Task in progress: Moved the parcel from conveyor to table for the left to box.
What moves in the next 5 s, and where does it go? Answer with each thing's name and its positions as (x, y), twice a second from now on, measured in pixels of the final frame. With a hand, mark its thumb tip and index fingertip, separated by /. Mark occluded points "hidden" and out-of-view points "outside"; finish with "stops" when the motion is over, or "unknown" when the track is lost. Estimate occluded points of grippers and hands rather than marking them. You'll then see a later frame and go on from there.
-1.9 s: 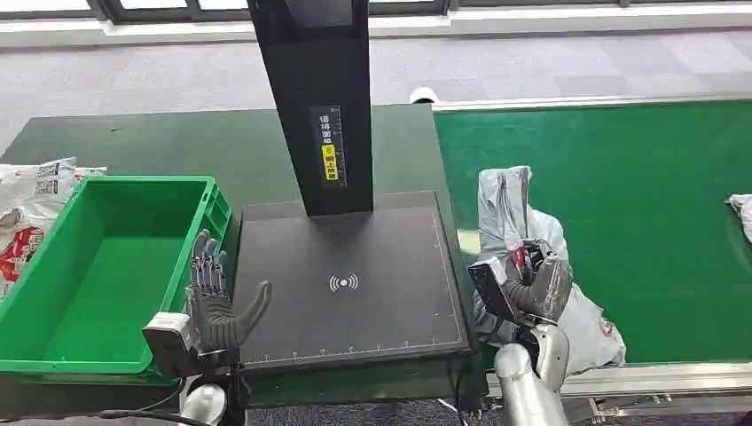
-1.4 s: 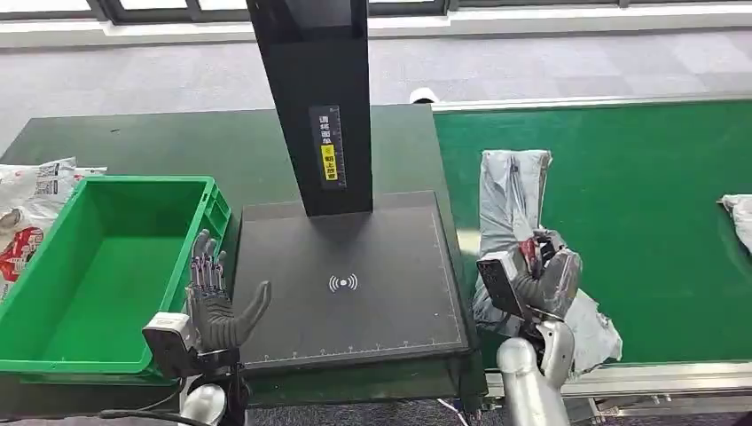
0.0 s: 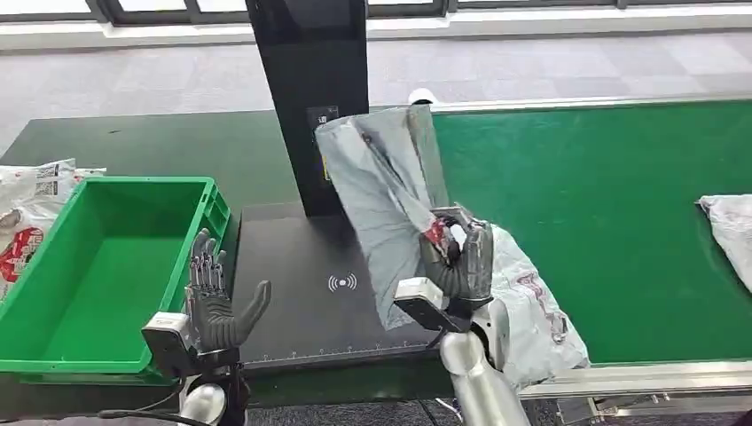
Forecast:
grey mailer bag with bold red print: (391, 212) (359, 240) (327, 268) (343, 288) (352, 298) (355, 300) (356, 300) (387, 307) (409, 310) (413, 309) (403, 309)
crumpled grey mailer bag: (522, 304) (513, 302) (505, 300) (504, 299) stops
flat grey mailer bag with small red mark: (750, 258) (750, 258) (748, 259) (741, 260) (734, 260) (724, 260) (714, 261) (708, 263) (701, 265) (693, 269) (685, 269)
left robot hand: (267, 282)/(221, 252) (266, 282)/(221, 252) (264, 282)/(221, 252) (264, 282)/(221, 253) (264, 282)/(221, 253) (271, 285)/(227, 257) (309, 291)/(257, 241) (366, 306)/(329, 247) (407, 314)/(383, 262) (415, 312)/(399, 281) (403, 315)/(391, 286)
right robot hand: (428, 238)/(442, 217) (395, 249)/(409, 225) (362, 261)/(376, 234) (365, 268)/(389, 220) (365, 270)/(404, 206) (435, 269)/(530, 170) (479, 261)/(650, 152) (469, 242)/(638, 151) (462, 230)/(630, 151) (461, 229)/(627, 151) (457, 235)/(619, 155)

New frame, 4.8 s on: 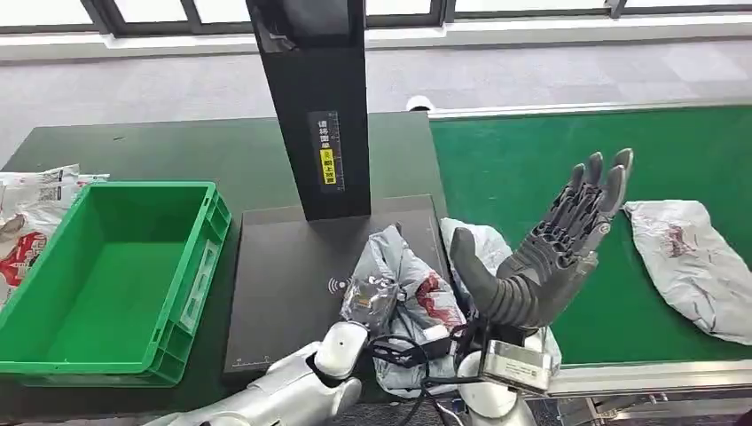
grey mailer bag with bold red print: (410, 309) (343, 256) (240, 201) (173, 195) (132, 207) (108, 236) (116, 262) stops
flat grey mailer bag with small red mark: (689, 269) (681, 269) (677, 269) (673, 270) (669, 270) (662, 272) (652, 273) (643, 273) (635, 274) (626, 274) (617, 275)
left robot hand: (411, 313)/(397, 284) (325, 248)/(308, 229) (209, 192)/(181, 188) (141, 193)/(108, 194) (99, 206)/(66, 207) (81, 234)/(31, 215) (57, 240)/(3, 220) (53, 224)/(0, 228) (79, 205)/(0, 225) (102, 197)/(1, 218) (119, 203)/(3, 204)
right robot hand: (461, 229)/(626, 151) (460, 238)/(620, 160) (468, 243)/(627, 168) (472, 246)/(630, 173) (471, 248)/(627, 176) (467, 249)/(620, 177) (457, 249)/(601, 178) (460, 249)/(587, 183) (470, 247)/(576, 192) (476, 254)/(557, 208) (476, 276)/(526, 234)

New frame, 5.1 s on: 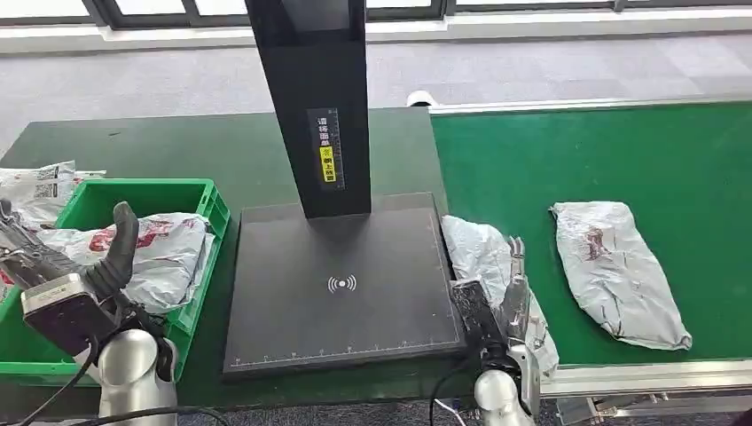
crumpled grey mailer bag: (499, 298) (498, 297) (497, 297) (496, 297) (496, 295) (495, 293) (506, 287) (515, 263) (461, 244) (368, 261) (331, 281)
flat grey mailer bag with small red mark: (616, 275) (608, 276) (599, 276) (591, 277) (583, 277) (575, 278) (567, 278) (559, 278) (550, 278) (541, 278) (533, 278)
right robot hand: (476, 280)/(519, 239) (484, 286)/(531, 254) (491, 291)/(543, 269) (496, 294)/(550, 278) (501, 295)/(541, 283) (509, 296)/(530, 289) (522, 295)/(544, 284) (533, 273)/(554, 262) (471, 248)/(487, 235) (384, 252)/(395, 234) (348, 261)/(357, 241)

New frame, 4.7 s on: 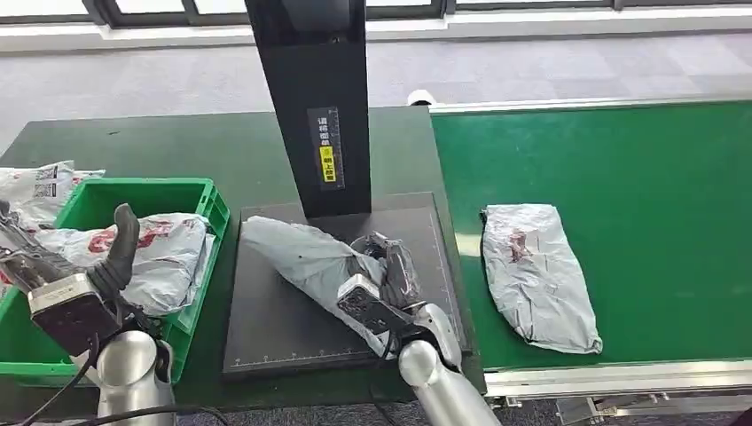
crumpled grey mailer bag: (329, 277) (333, 284) (331, 287) (332, 288) (333, 288) (328, 293) (327, 296) (334, 299) (346, 306) (354, 311) (355, 314)
flat grey mailer bag with small red mark: (538, 278) (530, 279) (521, 279) (513, 279) (506, 280) stops
left robot hand: (123, 206)/(2, 202) (125, 205)/(4, 201) (125, 205)/(4, 201) (124, 205)/(4, 201) (123, 205)/(4, 201) (126, 205)/(4, 200) (174, 213)/(70, 188) (269, 242)/(213, 185) (317, 273)/(300, 216) (305, 275)/(291, 214) (314, 270)/(295, 230)
right robot hand: (354, 259)/(363, 240) (344, 262)/(354, 242) (351, 255)/(372, 215) (344, 266)/(377, 208) (336, 277)/(382, 200) (348, 262)/(408, 185) (367, 254)/(442, 177) (389, 256)/(475, 177) (399, 256)/(489, 176) stops

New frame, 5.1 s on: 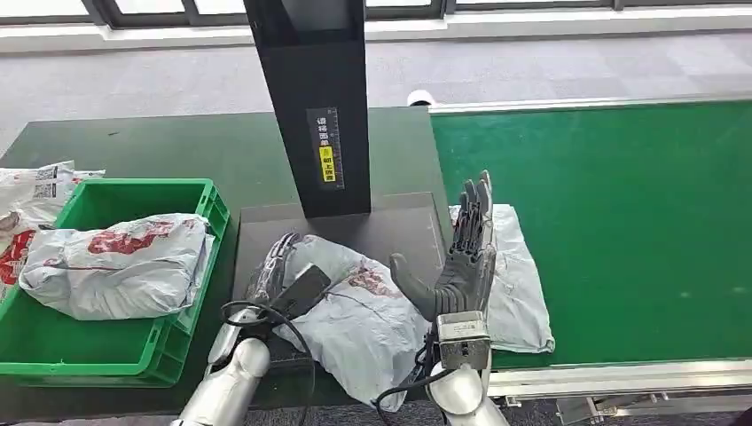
grey mailer bag with bold red print: (116, 266) (116, 266) (116, 266) (114, 268) (113, 269) (107, 275) (100, 280) (94, 285) stops
crumpled grey mailer bag: (355, 314) (353, 315) (349, 313) (277, 247) (206, 200) (163, 214) (119, 228) (76, 241) (78, 247) (78, 251) (78, 255)
left robot hand: (317, 268)/(296, 234) (321, 268)/(305, 246) (317, 265)/(296, 249) (221, 218)/(196, 194) (135, 169)/(106, 144) (94, 182)/(70, 160) (53, 194)/(35, 177) (12, 206)/(0, 194) (13, 209)/(0, 199) (7, 207)/(0, 209) (12, 221)/(0, 220)
right robot hand: (395, 255)/(485, 172) (392, 258)/(482, 172) (392, 259)/(479, 173) (397, 261)/(486, 180) (403, 259)/(493, 184) (398, 266)/(486, 189) (394, 274)/(478, 194) (389, 281)/(470, 199) (394, 280)/(474, 200) (395, 279)/(476, 202) (409, 276)/(486, 206)

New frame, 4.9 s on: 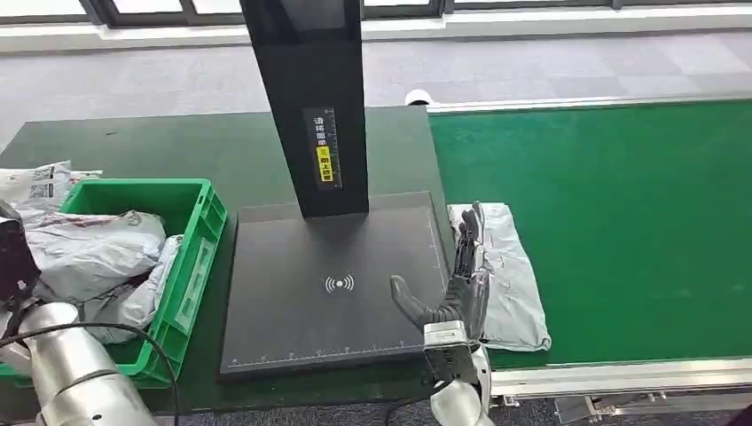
flat grey mailer bag with small red mark: (501, 279) (501, 279) (498, 278) (497, 278) (494, 278) (491, 279) (488, 280) (490, 252) (492, 223) (451, 225) (381, 247)
left robot hand: (2, 205)/(0, 218) (53, 286)/(0, 229) (68, 285)/(0, 229) (89, 283)/(5, 223) (108, 281)/(14, 213) (113, 280)/(20, 212) (119, 279)/(26, 211) (122, 281)/(28, 213) (125, 284)/(31, 215) (134, 281)/(44, 211) (148, 275)/(65, 204)
right robot hand: (396, 278)/(477, 204) (461, 269)/(521, 218) (475, 273)/(535, 236) (488, 277)/(546, 253) (493, 282)/(543, 266) (493, 286)/(529, 276) (493, 290)/(515, 286) (504, 282)/(529, 267) (515, 274)/(544, 249) (480, 271)/(506, 241) (415, 272)/(432, 241)

